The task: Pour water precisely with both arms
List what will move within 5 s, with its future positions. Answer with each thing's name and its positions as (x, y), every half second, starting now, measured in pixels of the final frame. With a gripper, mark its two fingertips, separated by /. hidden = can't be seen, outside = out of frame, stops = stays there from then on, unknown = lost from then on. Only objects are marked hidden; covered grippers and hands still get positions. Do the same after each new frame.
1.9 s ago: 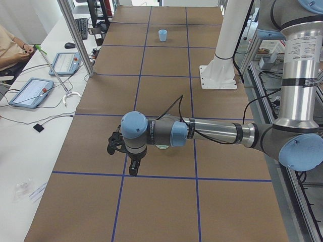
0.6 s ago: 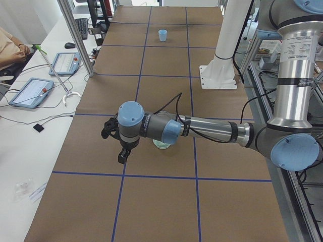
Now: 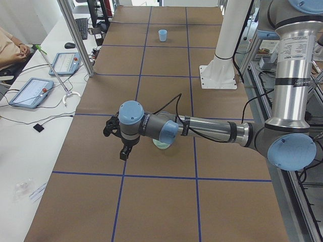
light green bowl: (162, 142) (162, 142) (162, 142) (162, 142) (162, 142) (162, 142) (162, 142) hidden hidden (143, 83) (146, 80)
robot's left gripper: (126, 158)/(134, 142) (132, 151)/(139, 136) (142, 150)/(148, 136) (153, 151)/(157, 137) (157, 153)/(161, 140) (158, 154)/(161, 143) (159, 148)/(159, 147) (157, 134)/(157, 134) (146, 109)/(146, 109) (145, 91)/(145, 91) (149, 79)/(149, 78)

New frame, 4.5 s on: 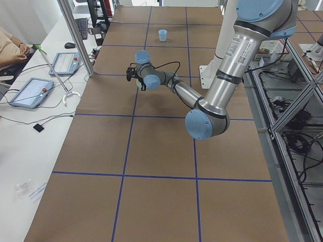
light green bowl: (143, 83) (146, 80) (148, 76) (150, 73) stops
robot's left gripper: (145, 90)/(145, 90) (149, 78)/(149, 78) (151, 79)/(151, 77) (149, 76)/(150, 67) (141, 88)/(144, 78) (125, 114)/(132, 103) (114, 144)/(125, 131) (113, 156)/(124, 142) (113, 157)/(124, 143) (114, 155)/(125, 141) (114, 154)/(125, 140)
robot's right gripper: (159, 4)/(158, 0) (159, 4)/(158, 0) (159, 5)/(158, 0) (158, 5)/(158, 1) (157, 7)/(157, 3) (157, 13)/(159, 9) (156, 22)/(159, 17) (157, 33)/(161, 28) (161, 35)/(166, 30) (163, 39)/(169, 34) (164, 41)/(171, 35)

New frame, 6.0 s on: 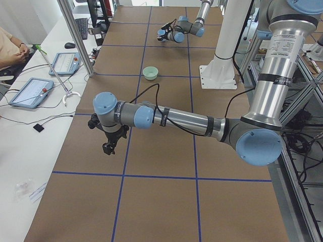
light blue cup: (161, 35) (162, 35) (162, 34) (160, 33) (157, 30) (152, 32) (149, 35) (150, 39) (152, 43) (154, 46) (157, 48)
robot's left gripper: (113, 153)/(124, 139) (113, 153)/(124, 139) (113, 152)/(124, 138) (114, 153)/(125, 139) (116, 154)/(126, 140) (118, 160)/(125, 144) (119, 164)/(125, 146) stops
robot's right gripper: (159, 39)/(166, 34) (159, 38)/(166, 33) (159, 38)/(166, 33) (159, 36)/(164, 32) (154, 32)/(159, 28) (149, 35)/(154, 30) (146, 38)/(150, 34) (148, 43)/(149, 38) (151, 49)/(150, 44) (155, 53)/(152, 48) (157, 55)/(153, 50)

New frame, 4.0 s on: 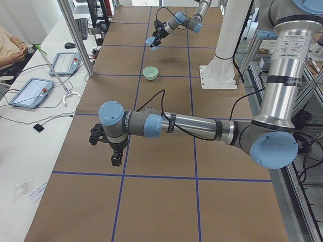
light blue cup: (152, 43) (154, 46) (157, 48) (159, 51) (160, 54) (160, 55) (159, 56) (157, 57) stops
robot's right gripper: (151, 49)/(150, 43) (155, 53)/(152, 48) (157, 55)/(152, 49) (160, 57)/(154, 53) (162, 61)/(156, 57) (163, 62)/(157, 57) (163, 63)/(156, 58) (160, 64)/(154, 59) (159, 66)/(152, 61) (161, 65)/(154, 61) (161, 64)/(154, 60)

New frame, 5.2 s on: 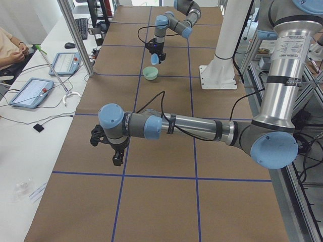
light blue cup: (155, 59) (154, 59) (150, 58) (146, 55) (142, 49) (139, 43) (137, 38) (136, 33) (141, 29) (146, 27) (149, 29)
robot's right gripper: (160, 65)/(154, 60) (159, 66)/(153, 62) (157, 65)/(151, 61) (150, 63)/(144, 59) (145, 57)/(139, 52) (141, 51)/(136, 45) (136, 46)/(134, 40) (133, 38)/(135, 33) (137, 34)/(140, 29) (143, 30)/(147, 26) (148, 33)/(152, 29)

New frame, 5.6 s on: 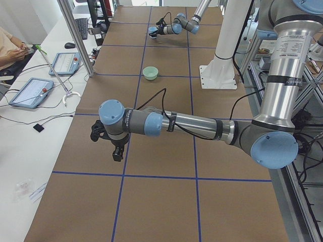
robot's left gripper: (121, 158)/(126, 141) (121, 158)/(126, 141) (121, 158)/(126, 141) (121, 158)/(126, 141) (120, 153)/(125, 136) (121, 131)/(125, 116) (126, 107)/(131, 95) (140, 87)/(143, 78) (149, 82)/(151, 73) (151, 84)/(152, 75) (152, 82)/(152, 78)
robot's right gripper: (150, 36)/(155, 31) (150, 36)/(154, 30) (150, 29)/(154, 24) (146, 27)/(151, 21) (141, 25)/(145, 19) (140, 15)/(142, 8) (143, 7)/(143, 2) (151, 3)/outside stops

